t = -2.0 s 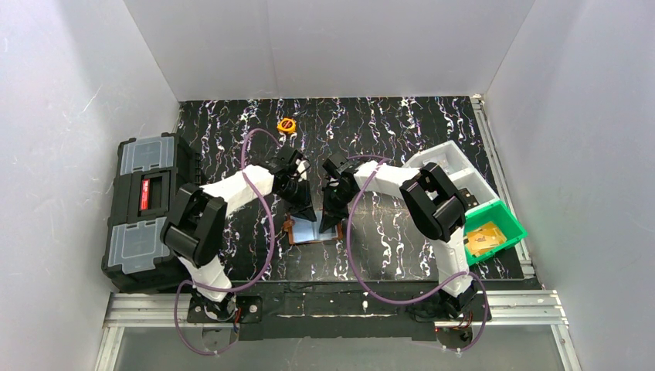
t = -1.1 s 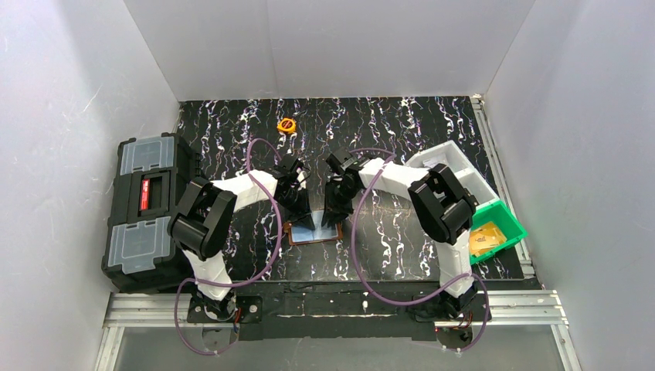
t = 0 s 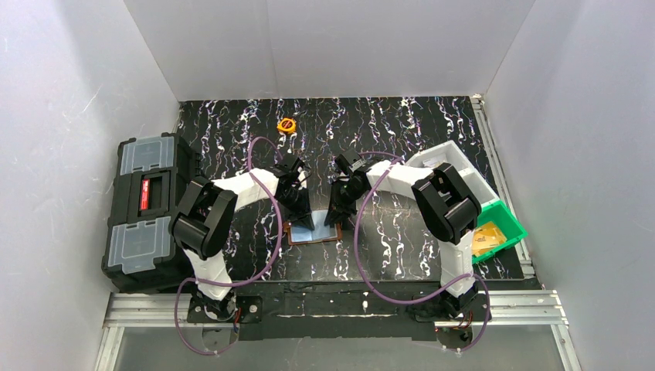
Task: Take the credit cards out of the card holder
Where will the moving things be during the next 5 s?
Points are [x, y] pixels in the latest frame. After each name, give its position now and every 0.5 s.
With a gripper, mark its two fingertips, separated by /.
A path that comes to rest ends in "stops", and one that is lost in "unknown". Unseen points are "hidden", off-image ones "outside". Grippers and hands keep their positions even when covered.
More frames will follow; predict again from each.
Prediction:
brown card holder: [313, 226] [311, 226] [313, 224] [323, 222] [325, 221] stops
robot's left gripper: [313, 228]/[313, 228] [299, 220]/[300, 219] [290, 228]/[290, 228] [299, 233]/[299, 233] [302, 233]/[302, 233] [297, 222]/[297, 222] [295, 218]/[295, 218] [299, 214]/[299, 214] [314, 210]/[314, 210] [330, 216]/[330, 216] [331, 217]/[331, 217]
robot's right gripper: [325, 223]/[328, 224] [326, 223]/[326, 223] [328, 218]/[328, 218] [328, 212]/[328, 212] [320, 215]/[323, 216] [309, 209]/[324, 216] [300, 214]/[317, 222] [299, 216]/[317, 224] [313, 197]/[331, 207] [338, 209]/[346, 213] [343, 212]/[347, 213]

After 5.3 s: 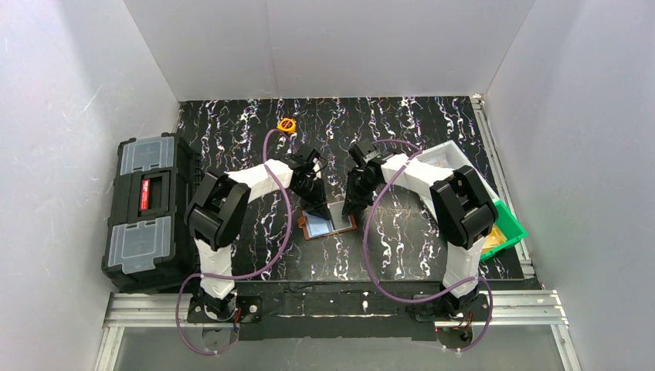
black credit card: [340, 216] [339, 216] [338, 217] [338, 217] [337, 218] [335, 219] [333, 221] [331, 222] [330, 222] [323, 222] [318, 223]
robot's left gripper: [330, 218]/[331, 218] [329, 221]/[330, 220] [330, 221]/[332, 221] [331, 221]/[332, 221] [330, 223]/[332, 222] [327, 226]/[329, 225] [327, 226]/[328, 226] [326, 226]/[326, 226] [321, 224]/[321, 224] [312, 223]/[312, 223] [308, 225]/[308, 225]
robot's right gripper: [343, 213]/[347, 214] [345, 218]/[349, 219] [345, 220]/[348, 221] [344, 223]/[346, 223] [343, 225]/[344, 225] stops

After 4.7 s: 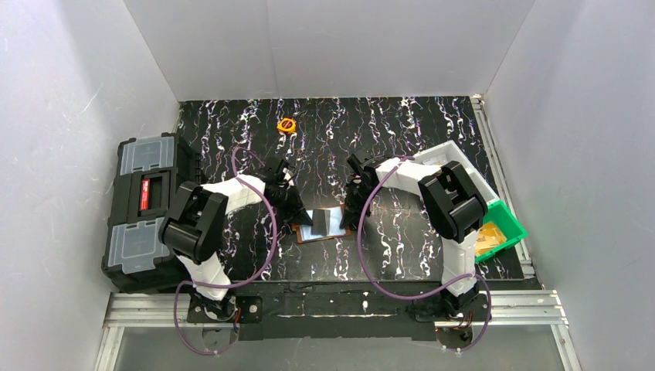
black credit card: [320, 222] [316, 223] [314, 223] [315, 223] [317, 223] [317, 224] [316, 225] [312, 223] [314, 223] [322, 213] [354, 198]
robot's left gripper: [312, 223]/[312, 223] [308, 226]/[308, 226] [305, 228]/[305, 228] [308, 228]/[308, 228] [309, 229]/[309, 229] [308, 230]/[308, 230] [307, 230]/[307, 230] [307, 230]/[307, 230] [307, 230]/[307, 230] [303, 226]/[304, 225] [292, 204]/[314, 196]
robot's right gripper: [341, 227]/[341, 227] [341, 226]/[342, 227] [339, 220]/[347, 223] [324, 214]/[334, 217] [320, 221]/[330, 224] [316, 225]/[325, 229] [318, 227]/[324, 229] [312, 222]/[315, 223] [316, 224]/[316, 224] [318, 223]/[318, 223] [328, 203]/[328, 203]

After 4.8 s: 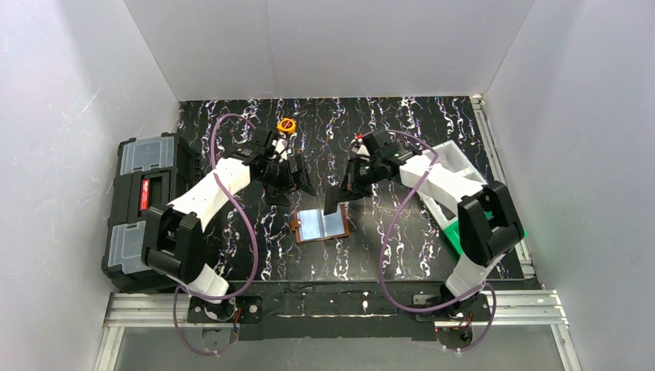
black credit card: [332, 200] [393, 194] [451, 198] [457, 204] [456, 205] [453, 205] hidden hidden hidden hidden hidden
robot's left gripper: [292, 203]/[315, 195] [294, 205]/[317, 197] [297, 204]/[319, 197] [296, 206]/[319, 198] [290, 217]/[313, 209] [288, 223]/[305, 218] [289, 228]/[301, 225] [296, 227]/[298, 227] [306, 225]/[307, 225] [306, 225]/[307, 225] [290, 214]/[302, 212]
robot's right gripper: [335, 200]/[335, 200] [398, 192]/[398, 192] [465, 200]/[465, 200] [467, 198]/[471, 201] [443, 175]/[461, 192] [354, 193]/[374, 201] [335, 212]/[354, 217] [331, 215]/[344, 220] [321, 211]/[334, 217] [312, 216]/[326, 224] [312, 213]/[326, 221]

